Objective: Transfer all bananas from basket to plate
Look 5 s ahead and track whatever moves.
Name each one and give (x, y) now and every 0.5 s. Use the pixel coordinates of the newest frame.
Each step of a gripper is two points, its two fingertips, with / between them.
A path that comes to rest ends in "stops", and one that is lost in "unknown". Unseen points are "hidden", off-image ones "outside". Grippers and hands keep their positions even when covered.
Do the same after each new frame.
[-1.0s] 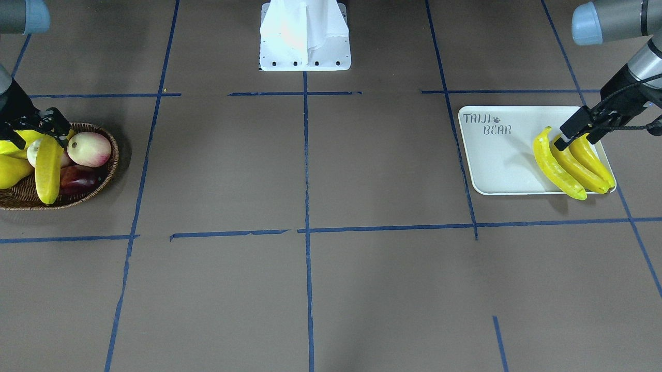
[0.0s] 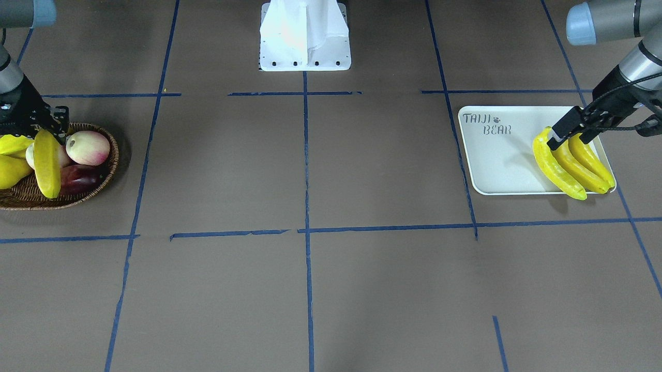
yellow banana: (47, 163) (79, 164) (111, 165) (174, 155) (246, 142) (318, 129) (326, 124) (338, 122) (360, 128) (422, 133) (508, 138)
robot's left gripper: (581, 142)/(551, 148) (563, 144)/(534, 148) (469, 142)/(442, 144) (401, 135)/(375, 139) (356, 126)/(328, 128) (341, 132)/(313, 137) (336, 138)/(311, 144) (330, 143)/(319, 146) (346, 150)/(336, 153) (424, 167)/(416, 172) (508, 163)/(499, 167)
robot's right gripper: (65, 143)/(48, 145) (64, 136)/(46, 140) (110, 142)/(94, 151) (205, 132)/(191, 143) (296, 119)/(282, 130) (324, 105)/(311, 116) (334, 95)/(321, 107) (338, 90)/(315, 110) (326, 93)/(293, 119) (245, 132)/(212, 151) (172, 167)/(136, 180)

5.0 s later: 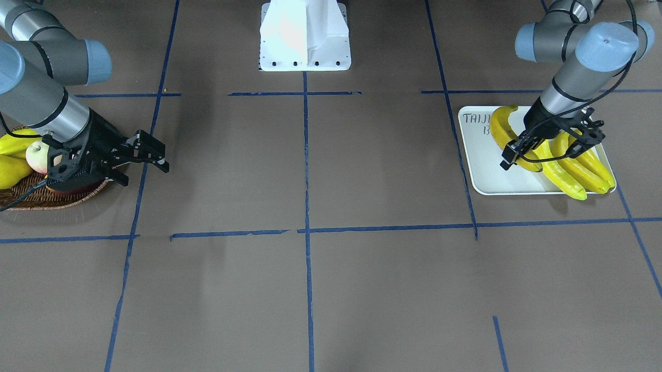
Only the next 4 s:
yellow banana: (512, 138) (521, 156) stops
robot's left gripper: (510, 163)/(501, 168) (535, 168)/(526, 174) (570, 164)/(547, 174) (641, 154)/(605, 156) outside/(659, 129) outside outside outside outside
robot's right gripper: (170, 168)/(133, 181) (107, 178)/(66, 193) (70, 178)/(27, 191) (17, 174)/outside outside outside outside stops

